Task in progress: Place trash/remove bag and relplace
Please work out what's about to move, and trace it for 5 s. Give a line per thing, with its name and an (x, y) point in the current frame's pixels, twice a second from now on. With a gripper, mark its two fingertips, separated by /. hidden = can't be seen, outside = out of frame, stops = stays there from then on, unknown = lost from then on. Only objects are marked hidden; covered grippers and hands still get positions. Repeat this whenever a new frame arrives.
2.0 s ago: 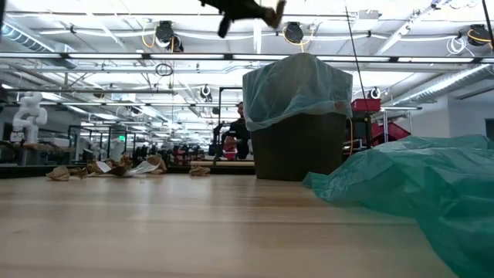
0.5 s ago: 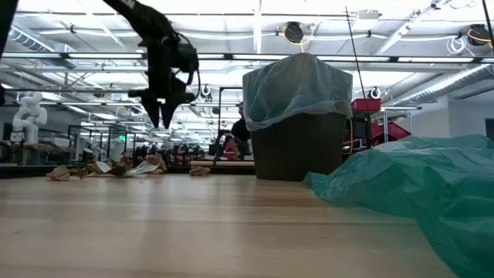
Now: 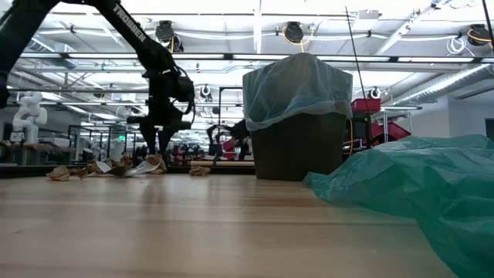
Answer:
crumpled brown paper ball: (156, 164) (156, 164) (156, 164) (156, 164) (162, 164) (171, 164) (202, 96) (250, 36) (274, 49) hidden hidden
left gripper: (152, 157)/(162, 157) (153, 156)/(163, 156) (163, 151)/(172, 151) (161, 154)/(170, 154) (166, 158)/(172, 158) (172, 161)/(176, 161) (200, 92)/(204, 91) (249, 34)/(252, 31) (273, 47)/(277, 44) (263, 37)/(269, 30) (190, 11)/(193, 9)

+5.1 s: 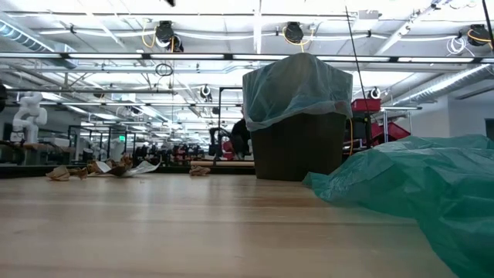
white paper sheet: (142, 168) (142, 168) (142, 168) (146, 162) (155, 147) (164, 132) (215, 60) (252, 9) hidden hidden hidden
dark brown and white wrapper: (117, 170) (117, 170) (117, 170) (120, 170) (129, 169) (139, 168) (142, 169) stops
left gripper: (172, 6)/(174, 5) (156, 70)/(159, 68) (139, 134)/(143, 132) (135, 163)/(139, 161) (148, 138)/(152, 137) (162, 114)/(166, 113) outside outside (279, 48)/(286, 36) (254, 28)/(263, 15) (195, 92)/(201, 85)

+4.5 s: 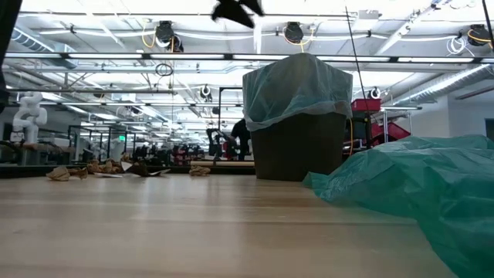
dark brown and white wrapper: (143, 170) (143, 170) (143, 170) (143, 170) (153, 165) (190, 132) (241, 81) (293, 30) hidden hidden hidden
left gripper: (254, 28)/(263, 15) (195, 92)/(201, 85) (147, 147)/(150, 145) (143, 168)/(146, 166) (148, 165)/(152, 164) (181, 132)/(185, 130) (230, 89)/(234, 86) (279, 46)/(283, 42) (270, 43)/(276, 36) (220, 36)/(227, 29) (179, 32)/(185, 28)

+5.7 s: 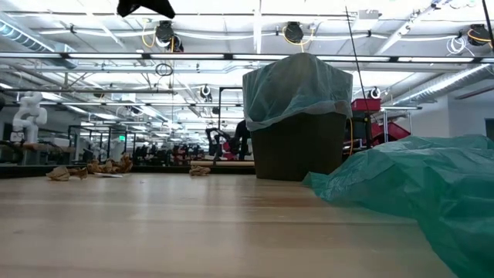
left gripper: (171, 19)/(175, 15) (160, 16)/(163, 12) (158, 28)/(161, 24) (144, 45)/(147, 41) (123, 90)/(126, 86) (92, 139)/(95, 138) (80, 147)/(90, 148) (102, 150)/(115, 150) (85, 169)/(100, 168) (90, 175)/(104, 174) (86, 174)/(100, 177)

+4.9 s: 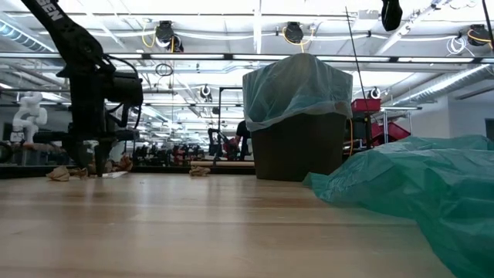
flat white wrapper: (110, 175) (109, 175) (107, 175) (103, 175) (114, 176) (130, 177) stops
left gripper: (86, 175)/(100, 177) (84, 174)/(98, 176) (80, 174)/(93, 177) (74, 174)/(88, 175) (90, 173)/(100, 174) (127, 158)/(130, 157) (131, 139)/(135, 138) (109, 149)/(118, 148) (107, 161)/(125, 158) (109, 166)/(126, 162) (112, 169)/(127, 164)

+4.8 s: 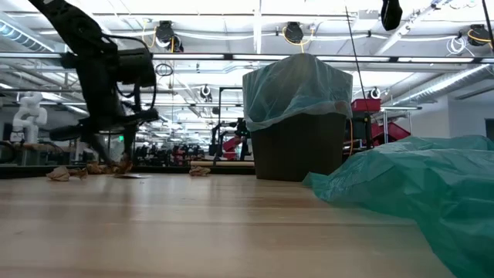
flat white wrapper: (131, 176) (131, 176) (131, 176) (131, 176) (131, 176) (131, 176) (131, 176) (145, 177) (165, 177) (178, 178) (178, 178)
left gripper: (113, 168)/(127, 164) (111, 169)/(127, 165) (108, 170)/(126, 166) (109, 170)/(126, 167) (113, 170)/(130, 166) (112, 174)/(129, 171) (111, 177)/(128, 175) (123, 175)/(132, 174) (150, 158)/(154, 157) (167, 152)/(175, 149) (158, 168)/(173, 162)

